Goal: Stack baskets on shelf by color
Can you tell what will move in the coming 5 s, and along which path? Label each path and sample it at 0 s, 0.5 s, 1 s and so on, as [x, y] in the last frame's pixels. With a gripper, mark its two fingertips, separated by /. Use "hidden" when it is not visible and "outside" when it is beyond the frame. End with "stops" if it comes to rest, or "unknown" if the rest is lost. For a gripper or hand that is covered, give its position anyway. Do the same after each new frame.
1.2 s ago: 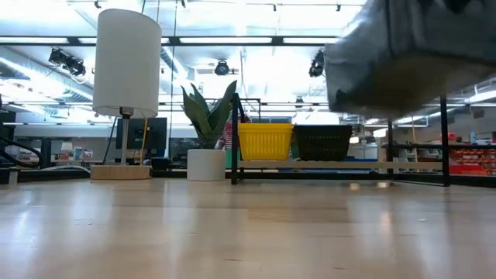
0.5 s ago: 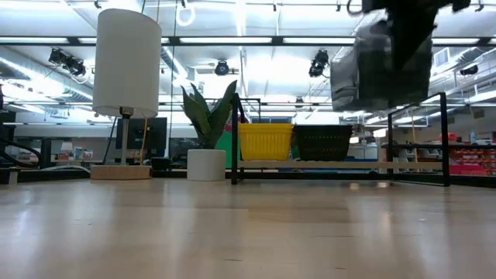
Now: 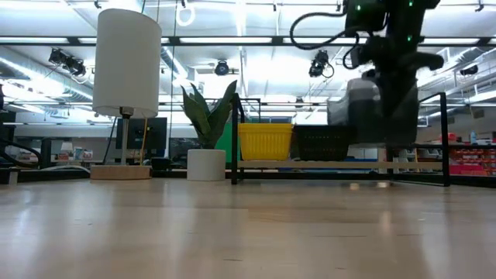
translucent dark gray bin: [375, 114] [384, 127] stops
robot's left gripper: outside outside outside outside outside [146, 28]/[138, 9] [143, 114]/[144, 99] [141, 119]/[144, 105] [142, 119]/[145, 105] [142, 120]/[143, 108] [142, 120]/[143, 108]
robot's right gripper: [387, 115]/[386, 115] [395, 130]/[392, 130] [380, 94]/[376, 96] [359, 18]/[357, 31] [384, 26]/[382, 43] [395, 20]/[392, 33] [386, 69]/[386, 70] [388, 52]/[388, 52] [400, 84]/[400, 84] [394, 94]/[394, 94] [394, 94]/[393, 94]

